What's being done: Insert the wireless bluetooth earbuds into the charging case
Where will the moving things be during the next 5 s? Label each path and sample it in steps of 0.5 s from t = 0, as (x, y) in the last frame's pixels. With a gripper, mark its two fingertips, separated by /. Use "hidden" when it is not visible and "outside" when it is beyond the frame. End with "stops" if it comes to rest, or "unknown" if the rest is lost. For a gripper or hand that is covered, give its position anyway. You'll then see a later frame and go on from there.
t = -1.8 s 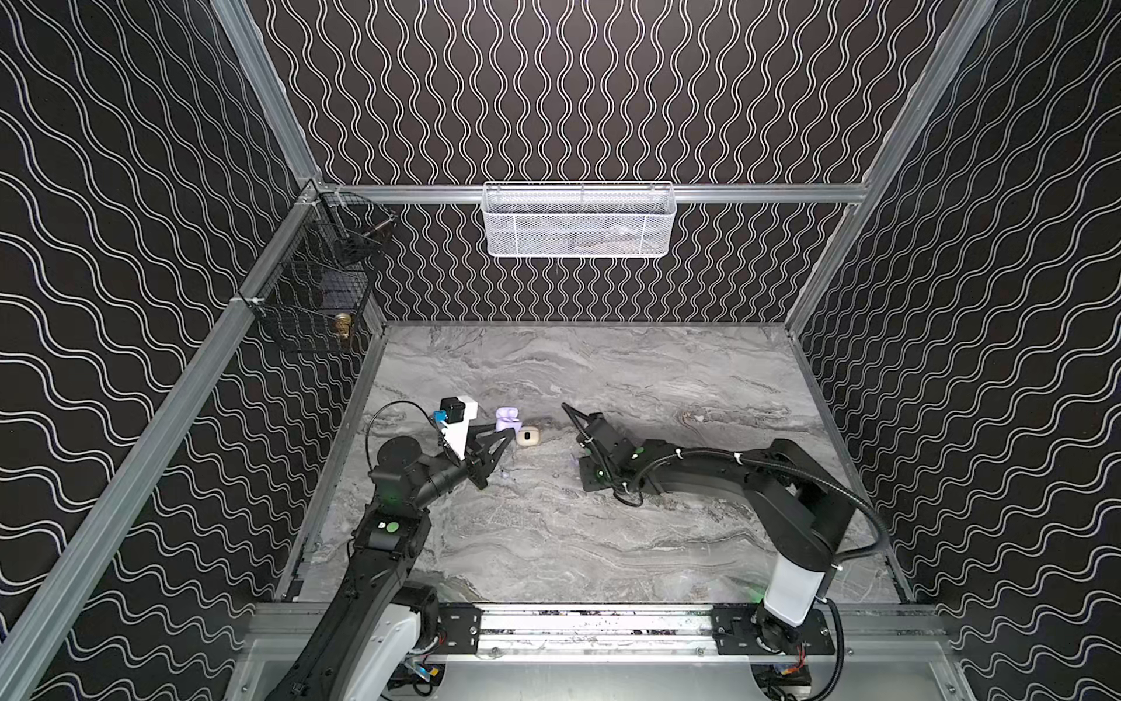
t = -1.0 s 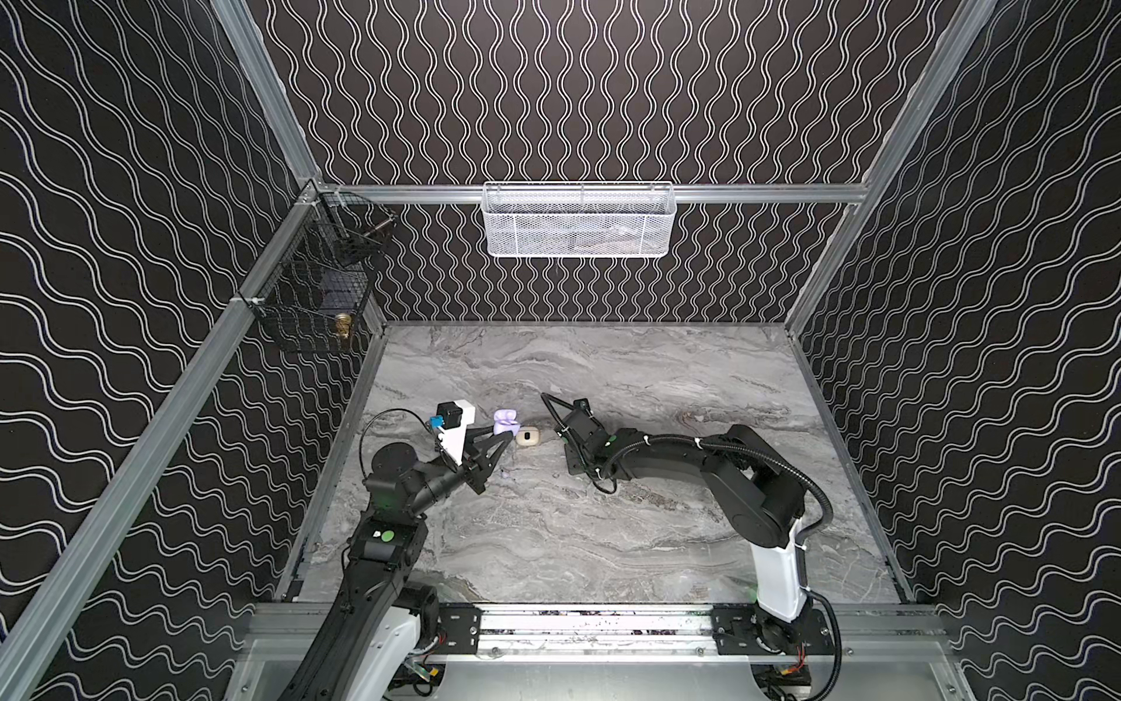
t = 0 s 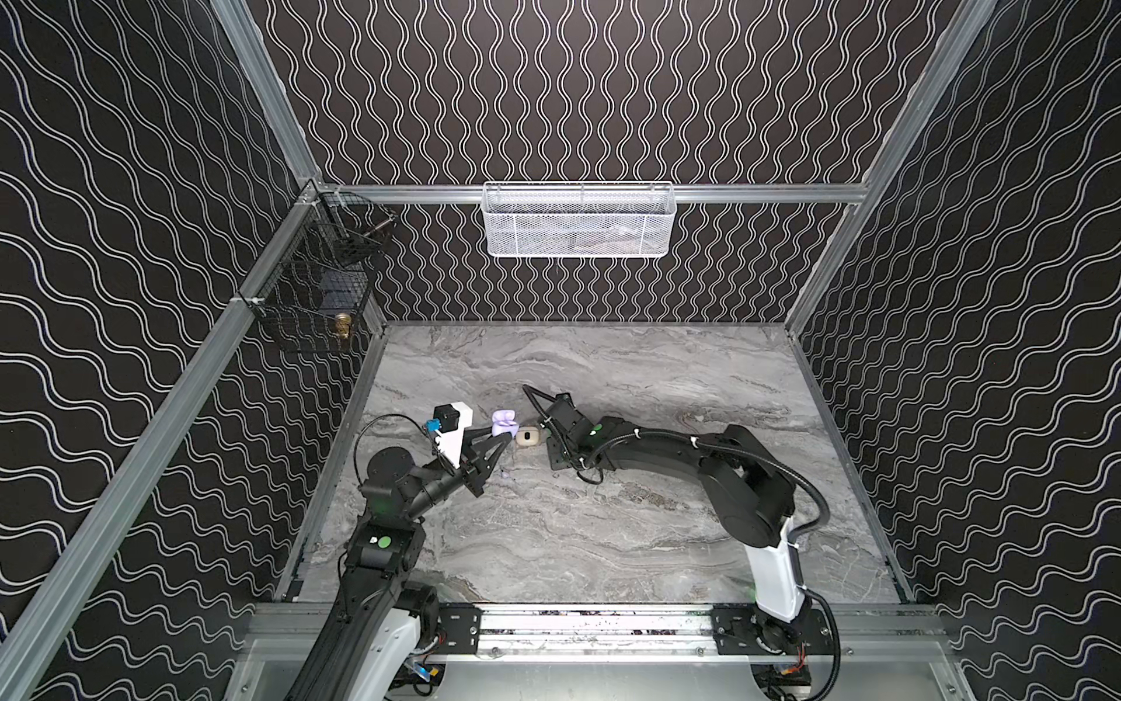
purple charging case: (504, 422) (504, 423) (504, 424) (504, 424) (503, 424) (503, 424) (507, 435) (509, 451) (507, 464) stops
robot's left gripper: (502, 429)/(509, 434) (502, 431)/(509, 435) (502, 431)/(508, 436) (502, 431)/(508, 436) (502, 432)/(508, 437) (502, 432)/(508, 437) (505, 439)/(511, 446) (508, 456)/(512, 465) (508, 471)/(513, 482) stops
robot's right gripper: (552, 450)/(572, 445) (557, 455)/(576, 450) (561, 457)/(576, 452) (553, 456)/(569, 451) (552, 454)/(561, 451) (558, 453)/(564, 451) (572, 406)/(577, 404) (529, 445)/(535, 440) (514, 464)/(521, 457) stops

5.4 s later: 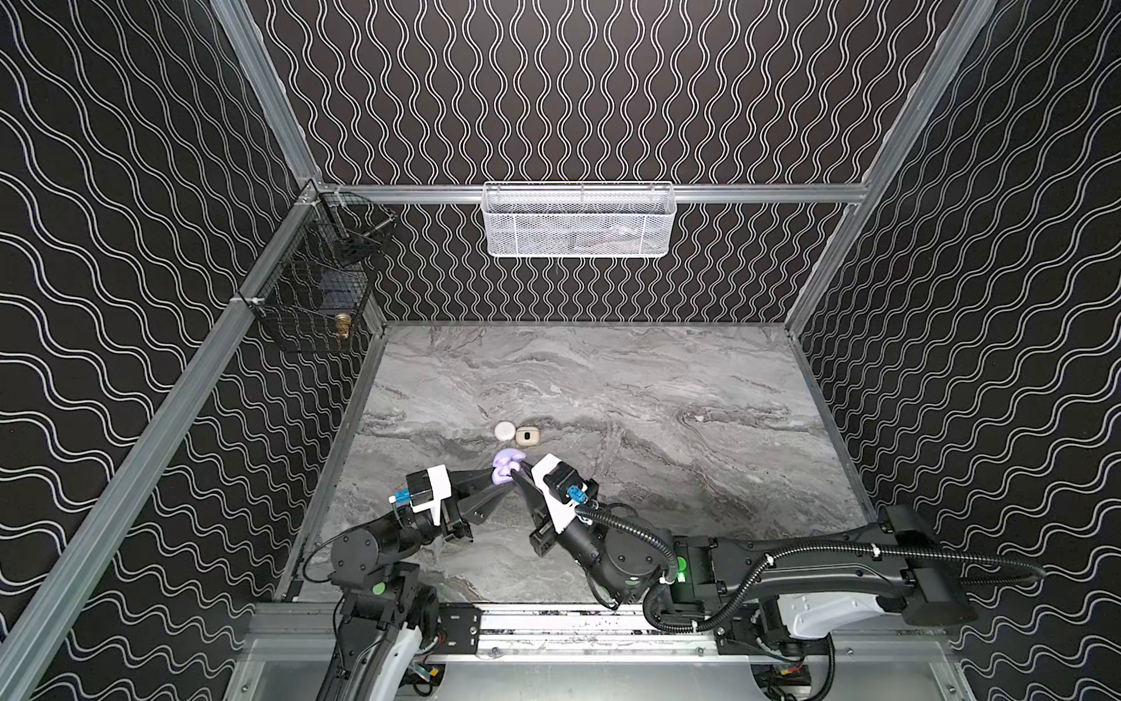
purple charging case: (508, 466) (506, 465) (504, 464) (496, 461) (488, 459) (486, 454) (486, 453) (491, 457) (498, 463) (501, 463) (503, 446)
purple earbud: (513, 466) (509, 470) (507, 469) (500, 465) (492, 461) (490, 457) (491, 457) (496, 460) (501, 465) (505, 465) (508, 449)
robot's left gripper: (508, 470)/(512, 481) (507, 471)/(511, 482) (501, 471)/(506, 482) (491, 466)/(497, 476) (485, 463)/(492, 473) (486, 461)/(493, 470) (484, 458)/(491, 467) (491, 461)/(497, 471) (497, 469)/(503, 480) stops
robot's right gripper: (514, 473)/(521, 467) (505, 480)/(522, 465) (502, 477)/(536, 449) (483, 465)/(521, 443) (481, 455)/(513, 439) (491, 457)/(518, 444) (506, 461)/(531, 448) (522, 469)/(547, 451) (508, 466)/(530, 450) (513, 471)/(536, 453) (514, 480)/(534, 461)

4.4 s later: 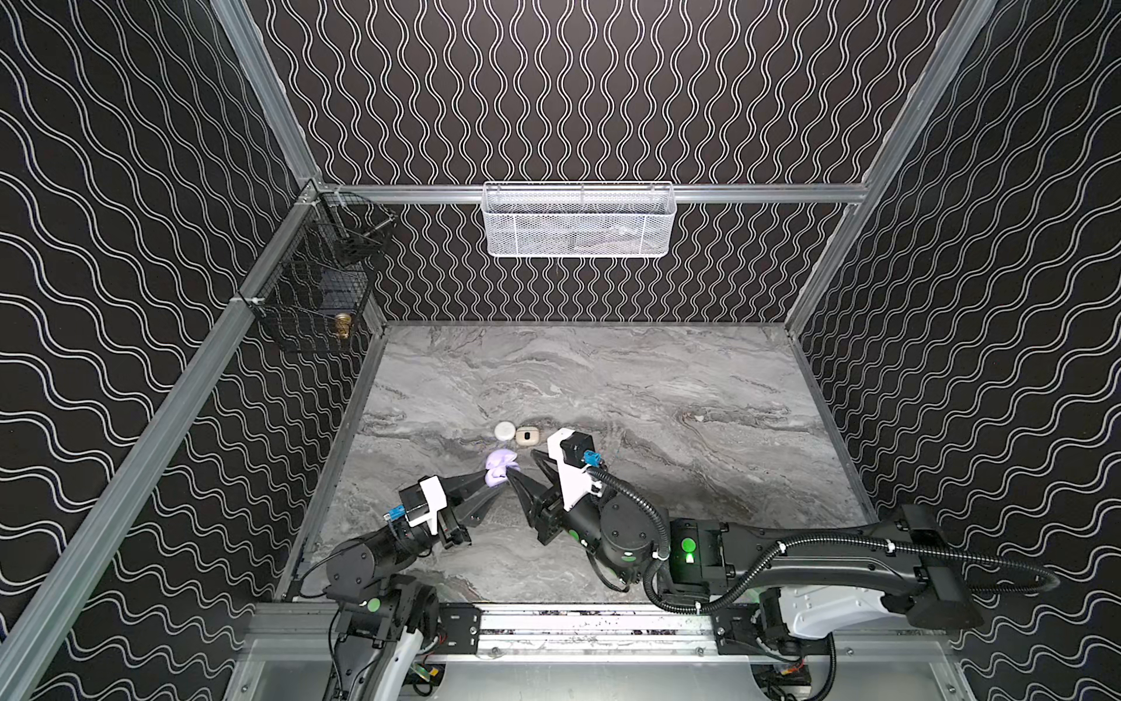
purple charging case: (501, 466) (503, 450) (504, 433) (479, 422) (459, 421) (451, 422) (452, 422) (454, 422) stops
purple earbud: (504, 468) (507, 452) (510, 436) (484, 424) (465, 423) (456, 424) (457, 424) (460, 424) stops
robot's left gripper: (500, 471)/(505, 482) (498, 469)/(504, 480) (502, 439)/(508, 445) (472, 425)/(480, 428) (458, 427)/(466, 428) (451, 429)/(460, 430) (454, 429)/(462, 431) stops
robot's right gripper: (511, 469)/(533, 452) (512, 481)/(532, 462) (560, 444)/(578, 435) (512, 470)/(530, 461) (493, 474)/(513, 462) (503, 475)/(509, 470) (523, 503)/(527, 499) (532, 509)/(543, 498) (546, 496)/(558, 486) (535, 490)/(551, 481) (527, 504)/(544, 494)

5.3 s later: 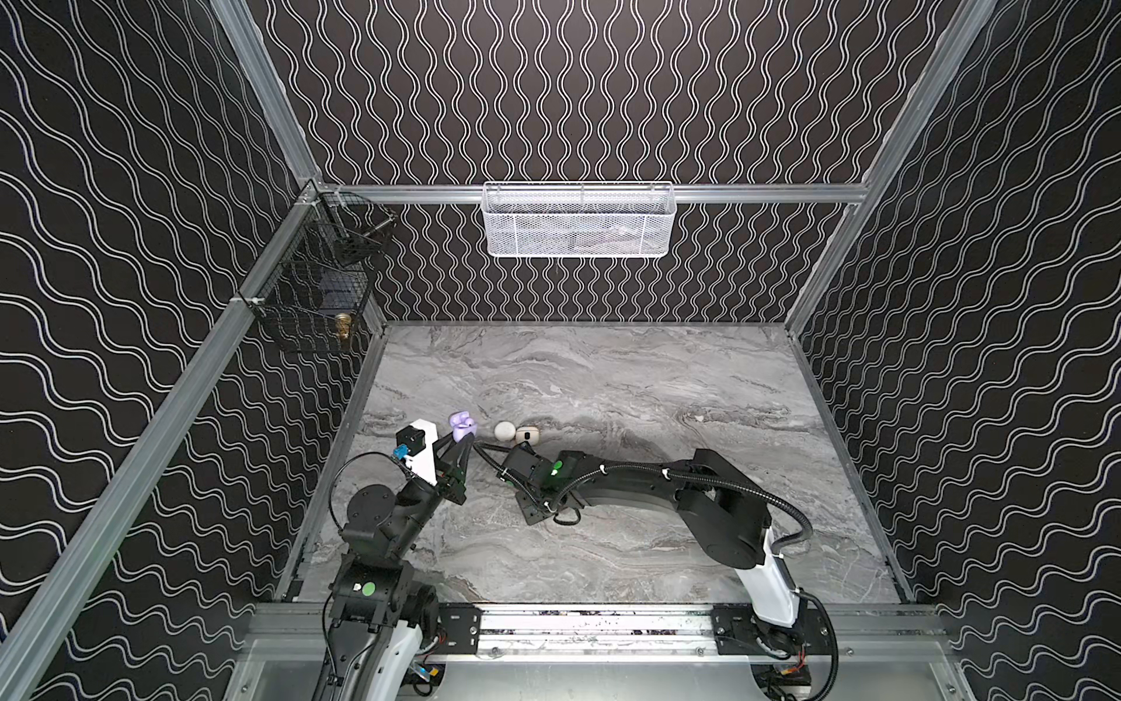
purple charging case: (461, 426) (461, 426) (461, 426) (464, 426) (484, 428) (500, 438) (503, 448) stops
purple earbud: (466, 428) (466, 428) (466, 428) (469, 428) (490, 430) (505, 441) (507, 452) hidden (506, 456) hidden hidden
robot's left gripper: (462, 432)/(470, 435) (461, 432)/(470, 435) (461, 432)/(470, 435) (462, 432)/(470, 435) (483, 432)/(491, 438) (500, 444)/(506, 452) (505, 453)/(509, 462) stops
robot's right gripper: (529, 507)/(545, 497) (528, 506)/(541, 498) (530, 504)/(539, 499) (530, 506)/(536, 503) (550, 458)/(556, 456) (543, 432)/(550, 428) (514, 441)/(520, 436) (499, 450)/(505, 445) stops

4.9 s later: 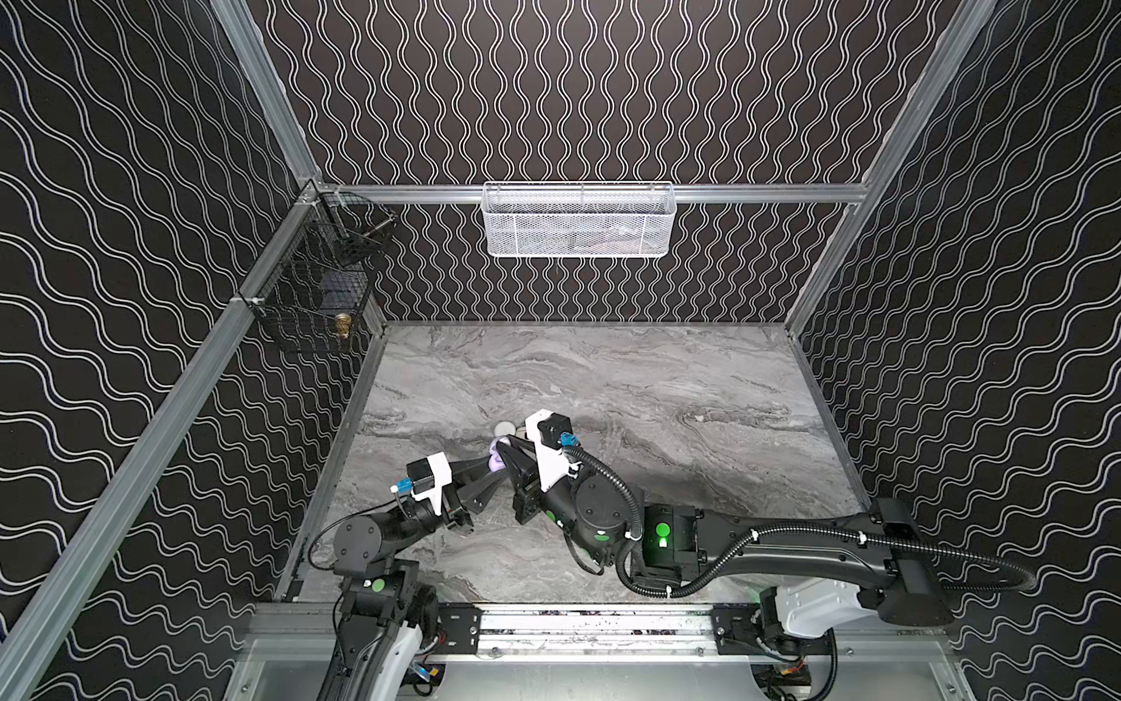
purple charging case: (501, 454) (501, 450) (499, 449) (498, 448) (500, 448) (504, 453) (508, 458) (511, 463) (506, 438) (516, 424) (579, 452)
purple earbud: (497, 443) (496, 449) (494, 447) (493, 445) (496, 448) (500, 455) (503, 462) (506, 468) hidden hidden hidden
robot's left gripper: (503, 458)/(508, 468) (503, 457)/(508, 466) (501, 455)/(507, 464) (499, 453)/(505, 462) (499, 453)/(505, 462) (498, 453)/(503, 462) (508, 465)/(512, 476) (510, 467)/(514, 478) (511, 463)/(515, 473) (505, 434)/(511, 434) (578, 459)/(584, 460)
robot's right gripper: (500, 445)/(506, 440) (499, 453)/(505, 448) (500, 441)/(506, 437) (494, 439)/(501, 435) (498, 445)/(507, 441) (498, 448)/(521, 433) (541, 382)/(560, 376) (510, 437)/(522, 425) (525, 449)/(532, 435) (628, 387)/(675, 394) (732, 416)/(778, 434)

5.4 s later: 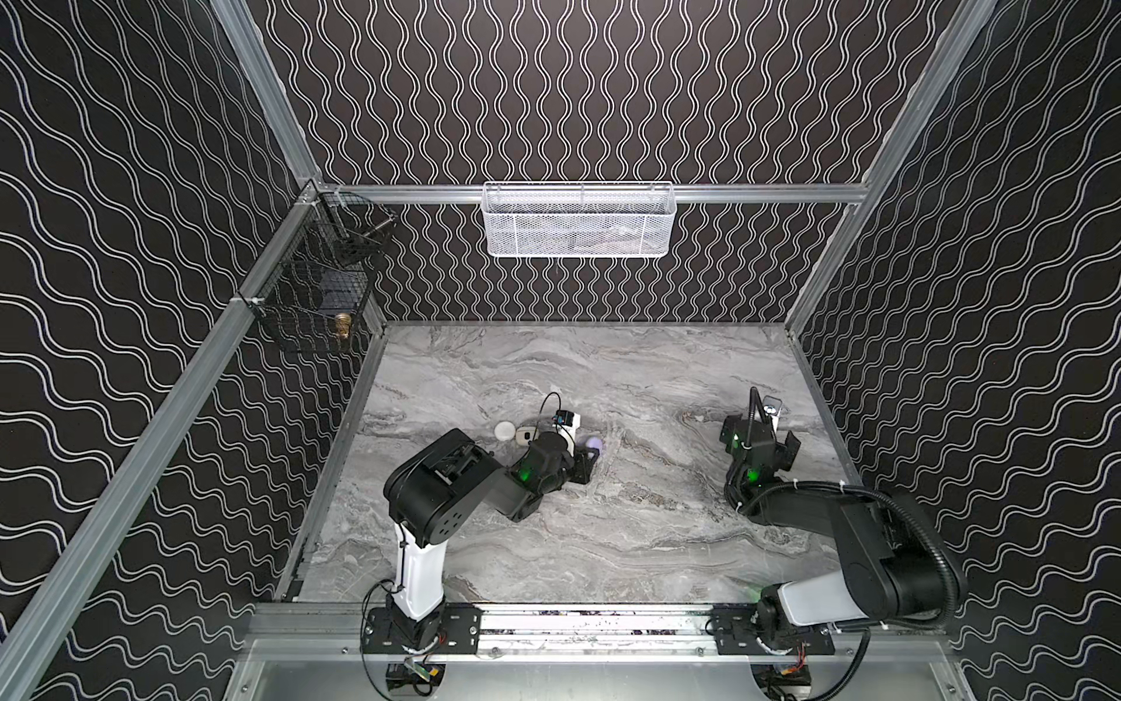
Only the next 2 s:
robot's left gripper: (590, 453)/(598, 453) (535, 415)/(575, 422) (420, 446)/(463, 443) (431, 420)/(472, 421) (433, 418)/(474, 420)

